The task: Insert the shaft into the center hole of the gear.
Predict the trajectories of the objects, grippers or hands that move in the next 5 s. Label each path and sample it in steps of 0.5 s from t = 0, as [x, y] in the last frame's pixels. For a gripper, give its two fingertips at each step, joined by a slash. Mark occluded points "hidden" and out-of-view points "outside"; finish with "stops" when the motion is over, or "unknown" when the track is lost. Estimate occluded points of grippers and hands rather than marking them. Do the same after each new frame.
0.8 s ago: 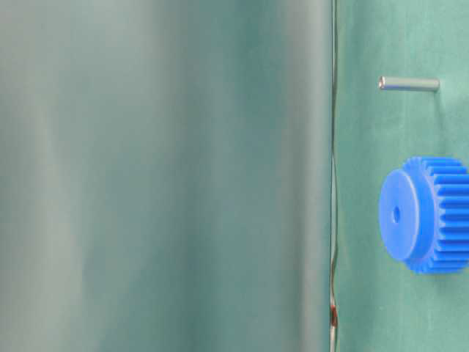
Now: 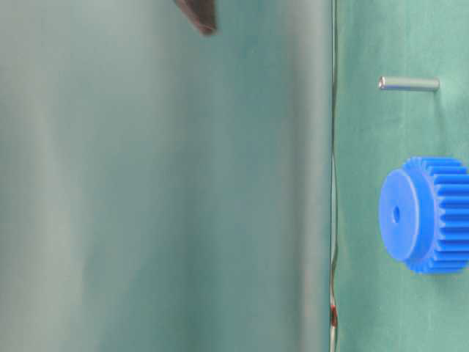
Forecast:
silver metal shaft: [409, 84] [409, 84] [409, 84] [409, 84] [359, 95] [326, 142] [345, 184] [364, 201] [368, 206] [366, 209] [369, 214]
black robot gripper: [210, 33]/[205, 31] [351, 84]/[329, 83] [386, 87]/[362, 85] [390, 88]/[377, 86] [336, 97]/[331, 94] [302, 143]/[298, 140] [321, 186]/[317, 183] [342, 206]/[337, 203] [346, 215]/[341, 212] [344, 216]/[339, 213] [347, 223]/[342, 219]

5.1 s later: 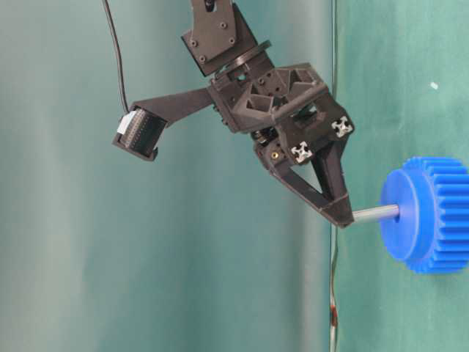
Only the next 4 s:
black robot gripper: [348, 224]/[343, 221] [341, 228]/[336, 225] [345, 224]/[340, 221] [347, 225]/[342, 223] [351, 226]/[346, 223] [355, 226]/[350, 223] [385, 222]/[379, 219] [398, 221]/[386, 216] [401, 221]/[383, 214]

